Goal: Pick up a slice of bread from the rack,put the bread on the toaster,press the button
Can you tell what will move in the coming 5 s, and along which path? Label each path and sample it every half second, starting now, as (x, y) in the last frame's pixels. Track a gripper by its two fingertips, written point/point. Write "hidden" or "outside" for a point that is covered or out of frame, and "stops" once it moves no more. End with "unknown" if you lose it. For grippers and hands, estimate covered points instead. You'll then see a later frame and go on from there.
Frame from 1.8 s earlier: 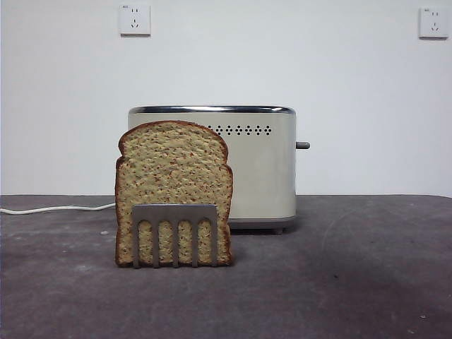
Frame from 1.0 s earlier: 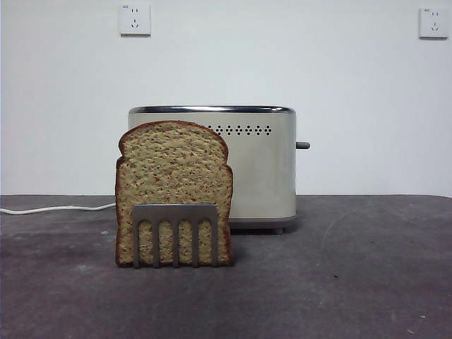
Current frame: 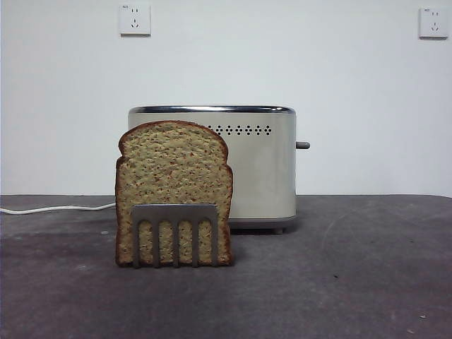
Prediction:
slice of bread: (174, 194) (174, 194) (174, 194) (174, 194) (170, 140) (194, 41) (208, 29) (209, 73) (208, 107) (208, 121) (208, 121)
left gripper: outside outside (180, 141)/(183, 138) (180, 142)/(182, 139) (171, 84)/(174, 82) outside outside (208, 37)/(209, 36) (212, 72)/(213, 71) (215, 86)/(217, 85) outside
right gripper: outside outside outside outside outside outside outside outside outside (366, 46)/(365, 43) (314, 108)/(315, 105)

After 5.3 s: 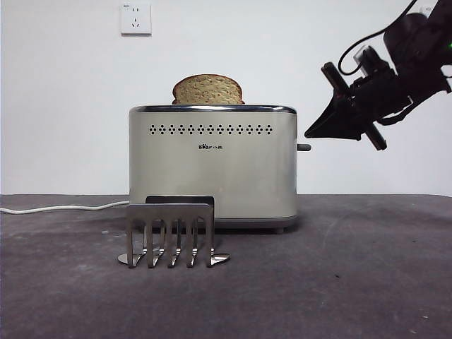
slice of bread: (208, 121) (208, 131) (208, 146) (208, 150) (208, 150) (208, 110) (203, 121) stops
gray toaster lever: (303, 148) (303, 157) (302, 173) (303, 179) (303, 179) (303, 144) stops
right gripper: (306, 136)/(307, 133) (302, 148)/(303, 145) (299, 167)/(300, 164) (297, 174)/(298, 171) (297, 174)/(298, 171) (308, 116)/(309, 113) outside outside outside outside outside

